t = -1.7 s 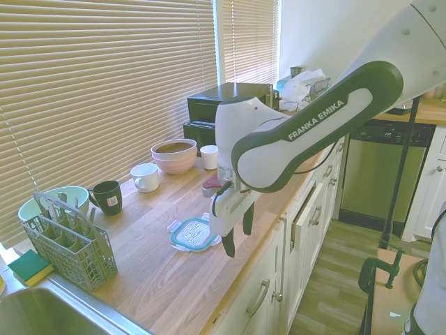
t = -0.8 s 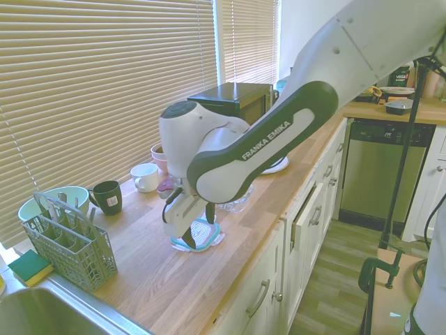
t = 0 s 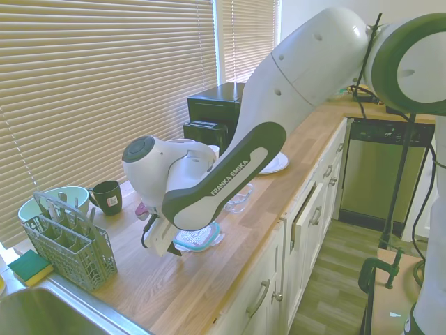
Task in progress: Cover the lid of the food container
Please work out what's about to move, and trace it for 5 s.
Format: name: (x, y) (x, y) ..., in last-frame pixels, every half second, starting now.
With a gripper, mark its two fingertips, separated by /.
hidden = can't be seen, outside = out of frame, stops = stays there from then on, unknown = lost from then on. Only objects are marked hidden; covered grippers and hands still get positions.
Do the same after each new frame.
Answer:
clear lid with teal rim: (195, 234) (195, 234) (195, 234) (195, 234) (197, 232) (198, 230) (201, 228) (200, 230) (198, 229) (193, 223) (198, 213)
robot gripper: (180, 255)/(198, 230) (177, 255)/(194, 230) (178, 253)/(194, 229) (181, 253)/(196, 228) (183, 251)/(195, 230) (186, 248)/(193, 233) (190, 243)/(192, 239) (187, 245)/(190, 241) (183, 236)/(186, 232) (182, 216)/(186, 213) (192, 199)/(197, 196)

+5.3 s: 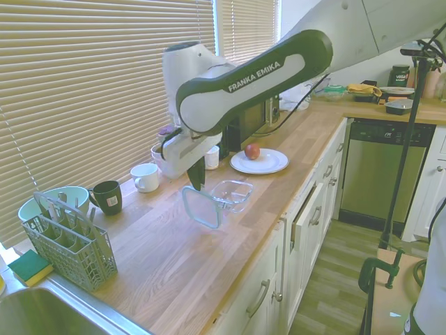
clear lid with teal rim: (201, 207) (211, 194) (220, 188) (226, 186) (231, 183) (231, 179) (227, 177) (228, 178) (230, 181) (230, 184) (229, 187)
robot gripper: (198, 191)/(203, 187) (209, 178)/(214, 174) (219, 171)/(224, 167) (226, 168)/(230, 165) (232, 164)/(237, 162) (232, 160)/(236, 157) (228, 157)/(232, 154) (234, 159)/(237, 157) (239, 165)/(243, 162) (239, 170)/(243, 167) (240, 176)/(244, 173)

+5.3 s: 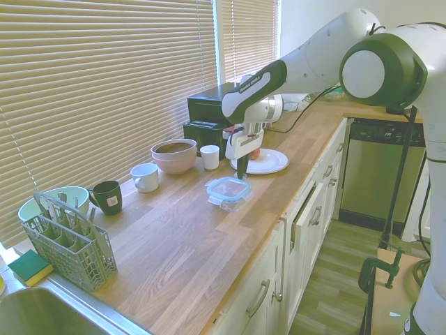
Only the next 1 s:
robot gripper: (240, 179)/(244, 176) (238, 178)/(244, 174) (234, 173)/(243, 165)

